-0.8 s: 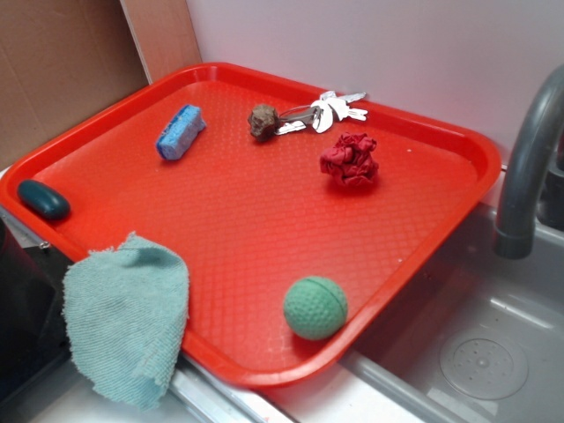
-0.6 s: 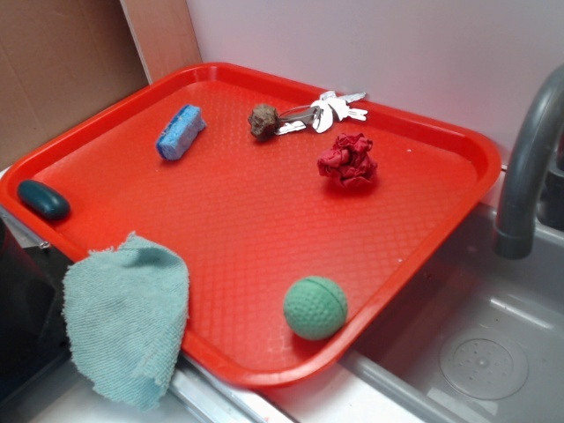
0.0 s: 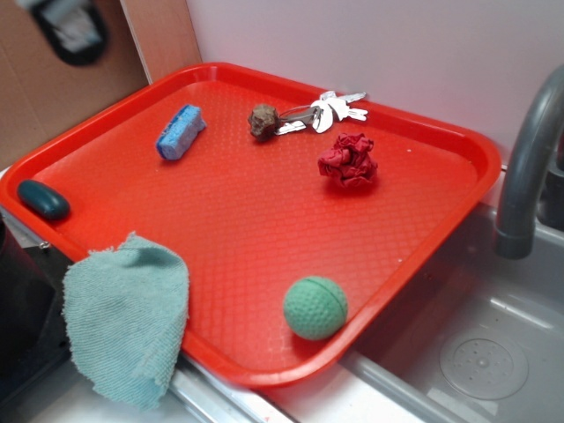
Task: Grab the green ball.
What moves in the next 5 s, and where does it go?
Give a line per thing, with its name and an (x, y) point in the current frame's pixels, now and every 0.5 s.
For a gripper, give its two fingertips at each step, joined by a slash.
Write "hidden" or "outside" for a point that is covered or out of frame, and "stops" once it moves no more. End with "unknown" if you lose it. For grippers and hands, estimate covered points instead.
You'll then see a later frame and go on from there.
green dimpled ball: (316, 308) (316, 308) (316, 308) (318, 311) (322, 306) (313, 309) (290, 321) (294, 323) (306, 320) (304, 318) (274, 264)
robot's right gripper: (88, 30)/(104, 65) (200, 111)/(189, 182) (283, 217)/(264, 293) (313, 332)/(289, 412) (299, 284)/(281, 359) (304, 201)/(292, 267) (342, 282)/(322, 352) (307, 294)/(279, 368) (287, 292)/(261, 364) (308, 340)/(292, 399) (259, 276)/(249, 312)

